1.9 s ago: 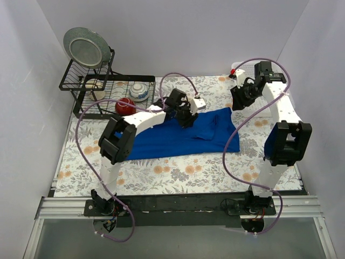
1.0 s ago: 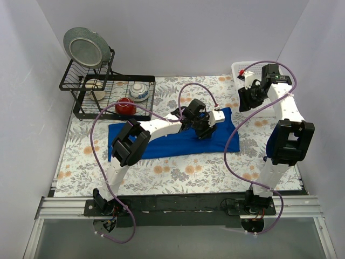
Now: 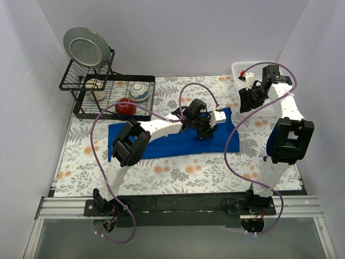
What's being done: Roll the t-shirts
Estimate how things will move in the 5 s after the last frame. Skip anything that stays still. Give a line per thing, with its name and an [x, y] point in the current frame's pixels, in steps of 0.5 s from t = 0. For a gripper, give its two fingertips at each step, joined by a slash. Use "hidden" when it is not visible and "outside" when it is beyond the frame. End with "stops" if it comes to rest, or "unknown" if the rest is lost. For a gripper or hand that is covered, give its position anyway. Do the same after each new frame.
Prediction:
robot's left gripper: [212, 134]/[213, 138] [210, 139]/[210, 141] [210, 133]/[210, 134] [191, 113]/[194, 118] [191, 109]/[197, 114] [193, 121]/[200, 124] [195, 124]/[198, 125] [195, 120]/[196, 120] [184, 114]/[192, 118] [147, 130]/[148, 131] [138, 156]/[139, 157]
robot's right gripper: [241, 111]/[246, 109] [241, 112]/[247, 109] [241, 112]/[247, 109] [241, 112]/[247, 109] [241, 112]/[247, 109] [241, 112]/[246, 110] [240, 114]/[245, 111] [239, 115]/[245, 112] [239, 114]/[244, 112] [218, 114]/[220, 111] [214, 124]/[214, 122]

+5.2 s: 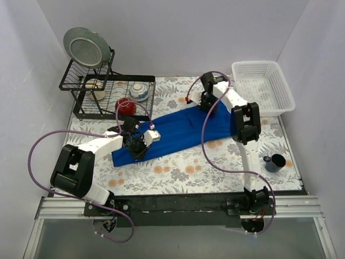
blue t-shirt: [177, 132] [177, 130] [176, 130] [176, 130] [181, 134] [182, 135] [185, 134] [190, 133] stops
robot's left gripper: [143, 159]/[144, 160] [159, 147]/[160, 150] [143, 159]/[144, 160] [160, 166]/[160, 167] [194, 175]/[194, 177] [181, 171]/[182, 172] [200, 166]/[200, 168] [179, 136]/[192, 147] [168, 179]/[178, 175] [168, 184]/[176, 181] [170, 185]/[175, 182]
robot's right gripper: [211, 116]/[212, 114] [211, 101]/[213, 98] [211, 102]/[211, 102] [206, 100]/[206, 100] [191, 88]/[191, 88] [215, 72]/[215, 71] [227, 99]/[228, 99] [212, 148]/[222, 147] [215, 177]/[223, 179] [210, 179]/[216, 183] [213, 178]/[219, 181]

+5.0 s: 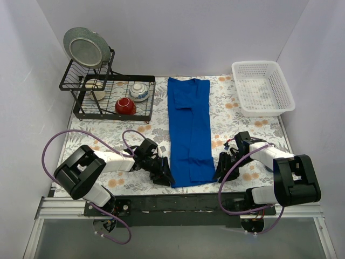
blue t-shirt: [191, 133] [191, 133] [191, 133] [190, 133] [189, 132] [189, 130] [189, 128] stops
robot's left gripper: [170, 185]/[175, 182] [171, 185]/[174, 184] [172, 182]/[173, 182] [172, 186]/[173, 185] [175, 178]/[176, 177] [172, 170]/[173, 170] [171, 155]/[171, 155] [164, 146]/[170, 145] [172, 153]/[172, 165] [171, 145]/[174, 153] [166, 137]/[171, 142]
robot's right gripper: [214, 178]/[219, 181] [213, 179]/[218, 181] [215, 181]/[215, 181] [213, 184]/[213, 184] [208, 171]/[208, 171] [212, 167]/[212, 167] [211, 161]/[211, 161] [216, 137]/[219, 139] [216, 142]/[220, 135] [213, 149]/[218, 143] [212, 155]/[217, 151]

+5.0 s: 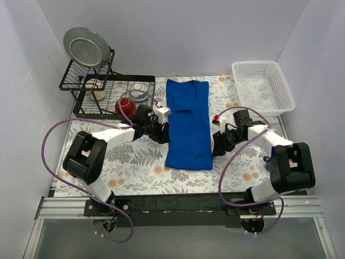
robot's left gripper: [165, 137]/[171, 141] [171, 144]/[174, 146] [171, 147]/[174, 149] [173, 150]/[174, 150] [173, 148]/[174, 148] [172, 150]/[172, 150] [170, 148]/[170, 148] [165, 147]/[168, 149] [170, 158]/[169, 171] [172, 162]/[169, 173] [174, 166]/[174, 167]
robot's right gripper: [212, 155]/[217, 151] [212, 155]/[217, 151] [212, 154]/[218, 151] [212, 155]/[218, 152] [211, 156]/[217, 154] [211, 155]/[212, 155] [208, 151]/[208, 151] [209, 149]/[212, 148] [210, 139]/[215, 137] [214, 146]/[219, 144] [212, 150]/[217, 144]

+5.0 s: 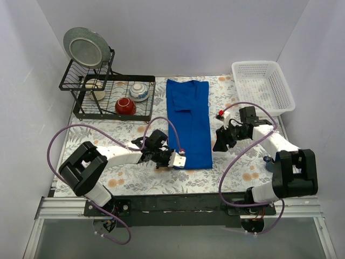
robot's left gripper: [174, 166]/[174, 167] [177, 158]/[177, 159] [176, 150]/[176, 150] [174, 149]/[175, 150] [173, 148]/[174, 148] [169, 148]/[172, 151] [172, 157]/[175, 173] [179, 163]/[178, 179] [177, 165]/[177, 168] [174, 165]/[174, 167] [174, 162]/[174, 163]
robot's right gripper: [212, 149]/[217, 144] [203, 168]/[204, 155] [196, 169]/[197, 154] [196, 164]/[198, 150] [197, 165]/[197, 151] [198, 157]/[198, 157] [202, 166]/[202, 166] [202, 166]/[202, 166] [203, 166]/[203, 166] [204, 167]/[204, 167] [205, 163]/[205, 163]

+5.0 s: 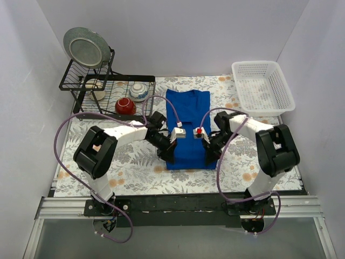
robot's left gripper: [174, 163]/[174, 164] [171, 155]/[171, 157] [168, 137]/[171, 147] [181, 153]/[180, 168] [181, 154]/[181, 164] [183, 158]/[182, 161] [182, 157]/[183, 159] [182, 156]/[182, 158] [180, 152]/[181, 159] [177, 148]/[179, 168] [176, 150]/[176, 161]
robot's right gripper: [205, 164]/[205, 164] [204, 159]/[204, 159] [205, 153]/[205, 153] [204, 154]/[204, 154] [204, 154]/[204, 154] [216, 142]/[217, 136] [211, 165]/[210, 153] [206, 164]/[205, 152] [204, 153]/[204, 153] [201, 156]/[201, 155] [201, 156]/[201, 156]

